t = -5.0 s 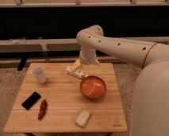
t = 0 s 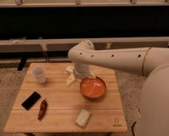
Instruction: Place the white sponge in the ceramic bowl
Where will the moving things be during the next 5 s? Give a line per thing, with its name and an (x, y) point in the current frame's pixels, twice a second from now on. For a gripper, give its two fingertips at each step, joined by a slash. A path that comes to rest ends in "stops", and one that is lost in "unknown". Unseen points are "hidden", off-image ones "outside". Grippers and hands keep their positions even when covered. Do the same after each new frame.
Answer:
robot's right gripper: (69, 86)/(91, 77) (68, 90)/(90, 81) (68, 93)/(89, 84) (66, 97)/(87, 86) (64, 100)/(85, 90) (63, 103)/(83, 92) (63, 106)/(83, 95) (61, 109)/(82, 98) (60, 109)/(80, 98) stops

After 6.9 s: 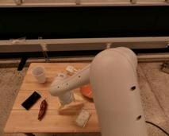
white sponge: (83, 118) (83, 118) (83, 118) (83, 118) (83, 118) (83, 118) (82, 118) (83, 114) (85, 111) (86, 107) (87, 103)
robot's right gripper: (59, 110)/(79, 100) (60, 110)/(81, 101) (69, 112)/(90, 104) (72, 113)/(92, 107) (76, 112)/(87, 109) (81, 110)/(82, 110) (81, 108)/(82, 108) (81, 105)/(82, 105) (82, 101)/(83, 101) (86, 94)/(87, 94) (88, 90)/(89, 89)

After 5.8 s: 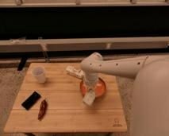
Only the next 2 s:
white sponge: (89, 97) (89, 98) (89, 96) (89, 92) (90, 89)
robot's right gripper: (88, 89)/(90, 89) (86, 90)/(92, 89) (86, 88)/(92, 87) (88, 84)/(89, 84) (89, 79)/(91, 79)

